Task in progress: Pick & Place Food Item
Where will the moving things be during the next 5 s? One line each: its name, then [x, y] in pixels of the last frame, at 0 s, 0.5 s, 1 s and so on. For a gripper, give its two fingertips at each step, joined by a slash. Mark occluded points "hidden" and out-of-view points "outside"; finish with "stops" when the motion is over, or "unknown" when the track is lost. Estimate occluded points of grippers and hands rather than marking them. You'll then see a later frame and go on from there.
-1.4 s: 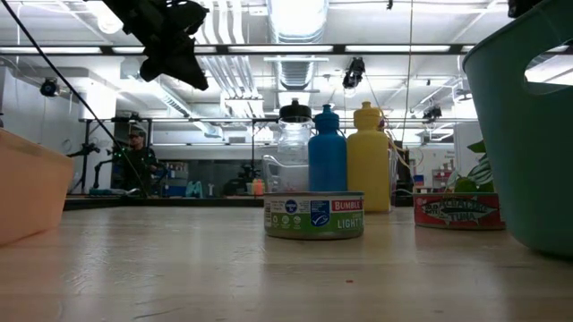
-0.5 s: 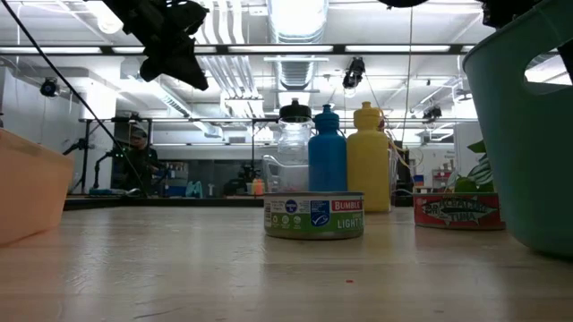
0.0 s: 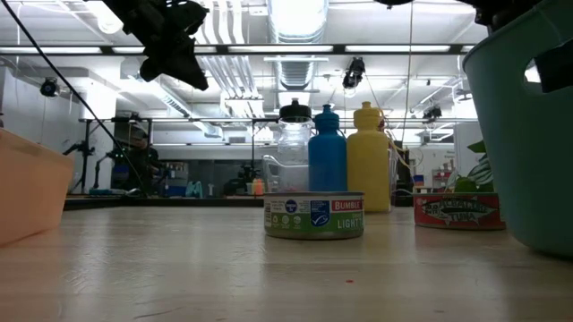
robot's right gripper: outside outside [558, 126]/outside [553, 114]/outside [528, 125]/outside [569, 125]/outside outside [556, 122]/outside [563, 122]/outside [568, 128]/outside outside

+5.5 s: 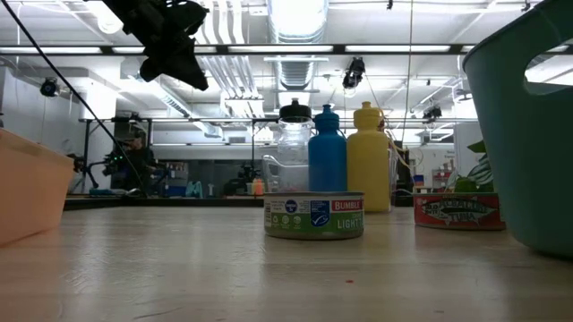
green tuna can: [314, 216] [314, 216] [314, 216] [314, 216] [314, 216] [314, 216] [314, 216] [311, 215] [292, 212] [274, 210] [262, 208]
robot's left gripper: [202, 81]/[202, 81] [202, 81]/[202, 81] [202, 81]/[202, 81] [202, 81]/[202, 81] [202, 81]/[202, 81] [204, 81]/[204, 81] [200, 66]/[200, 66] [178, 93]/[178, 93] [184, 93]/[184, 93] stops
robot's right gripper: outside outside outside/[375, 1] outside/[383, 46] [341, 14]/[381, 58] [339, 67]/[385, 102] [340, 104]/[388, 132] [336, 135]/[377, 156] [319, 201]/[359, 204] [263, 208]/[309, 204] [260, 190]/[303, 187]

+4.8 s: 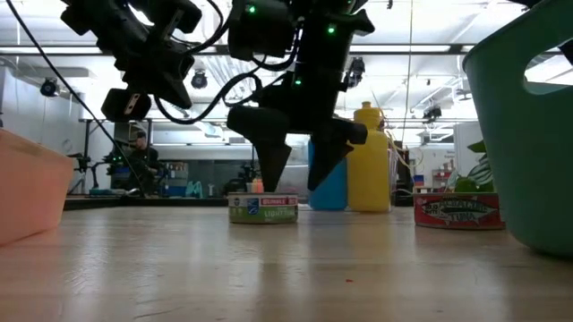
robot's left gripper: [183, 95]/[183, 95] [184, 96]/[184, 96] [185, 96]/[185, 96] [188, 103]/[188, 103] [198, 159]/[198, 159] [229, 168]/[229, 168] [208, 184]/[208, 184] [204, 209]/[204, 209] [222, 210]/[222, 210] stops
robot's right gripper: [270, 201]/[312, 195] [277, 170]/[317, 165] [292, 152]/[330, 150] [294, 112]/[332, 124] [298, 104]/[339, 130] [310, 154]/[354, 173] [285, 169]/[331, 188] [272, 179]/[319, 195] [309, 182]/[356, 190] [294, 187]/[342, 197] [306, 199]/[354, 208]

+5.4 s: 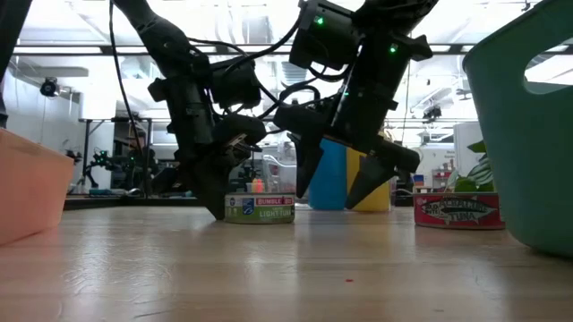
green tuna can: [260, 208] [255, 208] [255, 208] [255, 208] [260, 208] [263, 207] [265, 207] [272, 206] [278, 205] [288, 206] [297, 209]
robot's left gripper: [223, 211]/[223, 211] [224, 211]/[224, 211] [224, 211]/[224, 211] [224, 211]/[224, 211] [226, 210]/[226, 210] [237, 206]/[237, 206] [232, 207]/[232, 207] [227, 202]/[227, 202] [242, 192]/[242, 192] [245, 189]/[245, 189] [244, 194]/[244, 194]
robot's right gripper: [298, 199]/[347, 211] [292, 193]/[340, 207] [291, 191]/[339, 203] [286, 192]/[334, 207] [292, 198]/[340, 212] [298, 204]/[346, 217] [299, 206]/[347, 219] [302, 208]/[349, 220] [312, 217]/[361, 227] [303, 200]/[350, 213] [316, 187]/[363, 196]

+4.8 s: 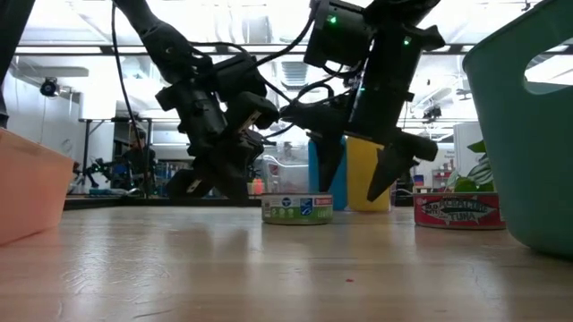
robot's left gripper: [244, 191]/[244, 191] [243, 196]/[243, 196] [243, 194]/[243, 194] [244, 193]/[244, 193] [245, 195]/[245, 195] [248, 196]/[248, 196] [248, 196]/[248, 196] [248, 197]/[248, 197] [249, 197]/[249, 197] [264, 185]/[264, 185] [264, 185]/[264, 185]
robot's right gripper: [322, 197]/[369, 204] [320, 170]/[366, 180] [359, 195]/[396, 193] [372, 133]/[401, 147] [380, 131]/[397, 152] [367, 133]/[390, 158] [346, 172]/[366, 172] [339, 206]/[363, 203] [337, 207]/[361, 205] [336, 207]/[360, 205] [338, 219]/[354, 211]

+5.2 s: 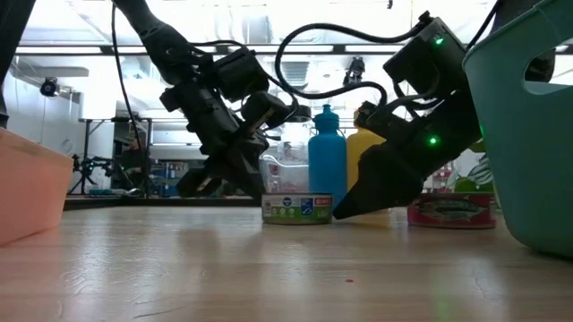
green tuna can: [297, 209] [296, 209] [295, 208] [293, 208] [291, 204] [289, 195] [287, 187] [280, 186] stops
robot's left gripper: [263, 186]/[263, 186] [263, 186]/[263, 186] [263, 186]/[263, 186] [264, 185]/[264, 185] [268, 180]/[268, 180] [268, 176]/[268, 176] [301, 136]/[301, 136] [297, 138]/[297, 138] [296, 139]/[296, 139] [295, 134]/[295, 134] [290, 94]/[290, 94]
robot's right gripper: [334, 219]/[349, 210] [333, 223]/[344, 209] [331, 221]/[334, 194] [326, 218]/[328, 192] [325, 219]/[326, 195] [325, 219]/[327, 195] [312, 209]/[317, 188] [305, 200]/[311, 181] [306, 202]/[312, 182] [306, 202]/[313, 184] [303, 197]/[315, 186]

